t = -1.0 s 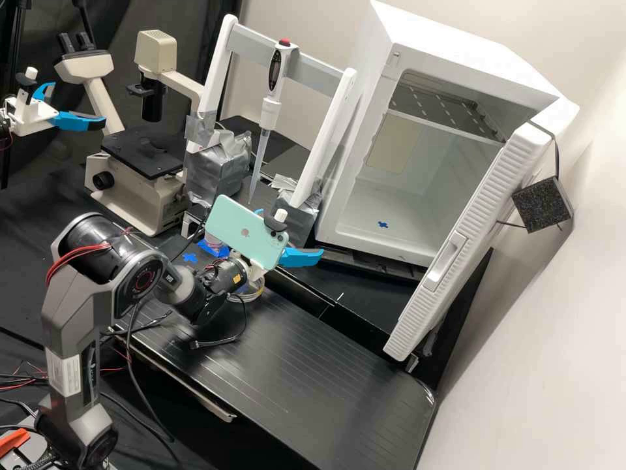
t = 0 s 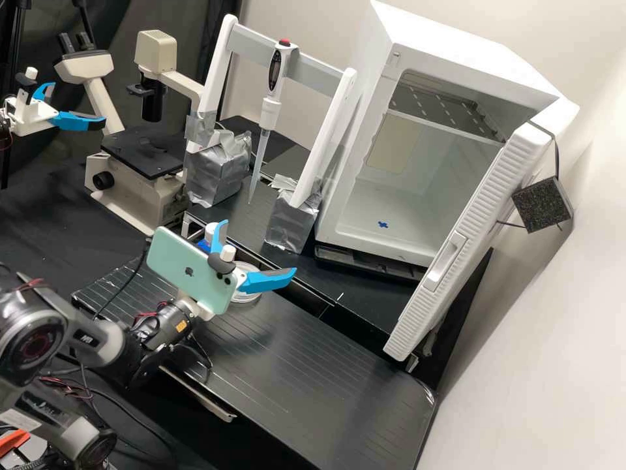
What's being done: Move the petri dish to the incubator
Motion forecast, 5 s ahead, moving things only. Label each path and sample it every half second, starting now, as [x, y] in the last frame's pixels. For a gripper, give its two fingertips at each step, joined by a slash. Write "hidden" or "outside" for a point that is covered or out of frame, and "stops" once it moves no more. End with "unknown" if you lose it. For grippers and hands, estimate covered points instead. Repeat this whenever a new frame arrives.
clear petri dish: [242, 282] [242, 282] [242, 282] [242, 282] [242, 282] [243, 281] [244, 281] [249, 279] [292, 272] [354, 250] hidden
robot's right gripper: [292, 274]/[225, 226] [278, 269]/[208, 224] [281, 286]/[214, 242] [275, 296]/[207, 258] [274, 289]/[224, 261] [275, 290]/[225, 262] [275, 290]/[223, 262] [276, 289]/[224, 260] [319, 295]/[274, 253] [394, 258]/[352, 217] [428, 237]/[389, 200]

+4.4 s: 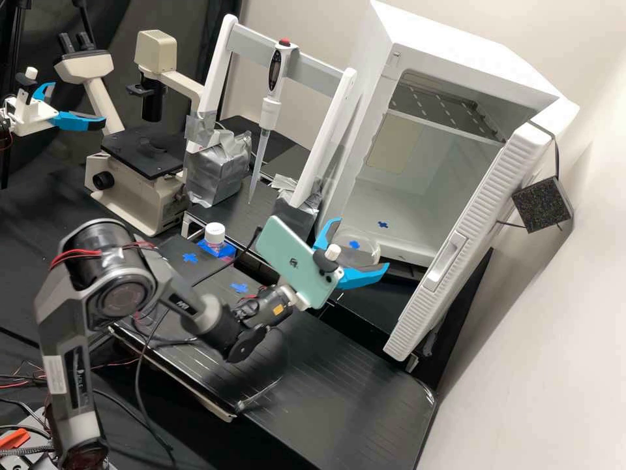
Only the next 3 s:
clear petri dish: [354, 250] hidden hidden hidden [385, 221] stops
robot's right gripper: [383, 267]/[341, 225] [427, 240]/[387, 203] [418, 229]/[378, 197] [421, 240]/[368, 198] [418, 244]/[364, 204] [415, 256]/[358, 215] [401, 291]/[342, 236]

